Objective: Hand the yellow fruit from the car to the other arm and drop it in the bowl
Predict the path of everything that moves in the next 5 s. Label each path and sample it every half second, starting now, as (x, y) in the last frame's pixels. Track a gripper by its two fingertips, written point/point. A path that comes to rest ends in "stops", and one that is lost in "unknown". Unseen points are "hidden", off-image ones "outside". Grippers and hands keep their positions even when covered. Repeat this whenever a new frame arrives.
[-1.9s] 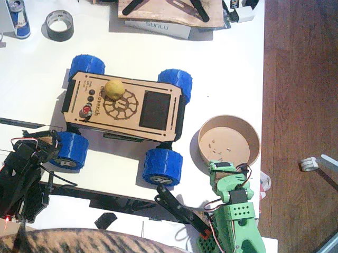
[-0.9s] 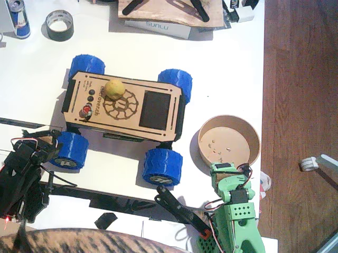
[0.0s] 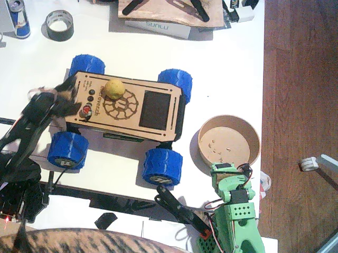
left gripper: (76, 77)/(81, 106) (80, 77)/(93, 100) (90, 76)/(105, 102) (95, 76)/(111, 102) (100, 76)/(116, 101) (103, 75)/(120, 100) (104, 74)/(122, 97) (105, 73)/(123, 96) (109, 79)/(122, 94) (110, 79)/(122, 94) (103, 73)/(116, 90)

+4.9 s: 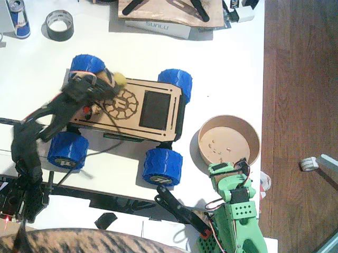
yellow fruit: (116, 83) (91, 86) (100, 128) (95, 147) (92, 164) (103, 168) (113, 171) (120, 177) (125, 180) stops
black clamp with red tip: (182, 211) (182, 211) (182, 211) (184, 205) (185, 201) stops
left gripper: (108, 72)/(121, 89) (82, 77)/(95, 96) (96, 119)/(104, 135) (92, 137)/(96, 155) (91, 153)/(92, 171) (102, 157)/(102, 175) (112, 160)/(111, 178) (119, 165)/(119, 184) (125, 169)/(125, 187) stops
right gripper: (213, 170)/(213, 175) (209, 159)/(210, 163) (183, 154)/(185, 160) (158, 162)/(158, 171) (137, 169)/(134, 181) (130, 172)/(123, 183) (124, 174)/(114, 183) (121, 168)/(111, 177) (122, 165)/(111, 174) (128, 168)/(115, 174) (125, 172)/(116, 174)

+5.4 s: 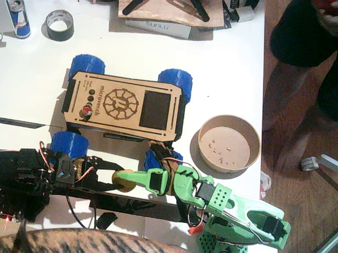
left gripper: (124, 169)/(124, 187) (124, 169)/(123, 186) (123, 168)/(123, 186) (123, 170)/(122, 188) (123, 170)/(121, 188) (123, 168)/(121, 187) (122, 168)/(121, 187) (122, 169)/(121, 187) (123, 169)/(121, 188) (123, 169)/(121, 188) (119, 155)/(121, 186)
right gripper: (121, 176)/(117, 174) (122, 175)/(117, 173) (123, 171)/(115, 169) (129, 170)/(122, 166) (127, 171)/(119, 167) (124, 174)/(115, 167) (124, 177)/(116, 169) (125, 180)/(117, 171) (126, 181)/(119, 172) stops

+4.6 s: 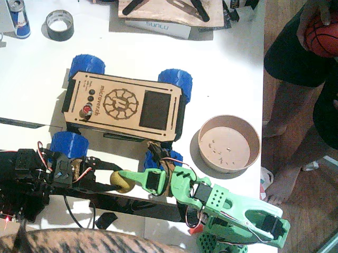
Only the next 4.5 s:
yellow fruit: (123, 181) (126, 179) (144, 157) (179, 125) (203, 116) (217, 121) (227, 128) (222, 135) (223, 126) (224, 130)
left gripper: (123, 169)/(121, 188) (118, 151)/(121, 186) (114, 142)/(120, 183) (98, 119)/(110, 156) (77, 113)/(89, 141) (58, 125)/(64, 145) (43, 136)/(44, 148) (44, 143)/(45, 148) stops
right gripper: (126, 181)/(119, 172) (129, 179)/(122, 171) (146, 159)/(142, 150) (180, 130)/(183, 118) (204, 122)/(210, 110) (218, 128)/(224, 115) (229, 133)/(237, 118) (231, 135)/(243, 110) (229, 135)/(231, 121) (214, 144)/(214, 138)

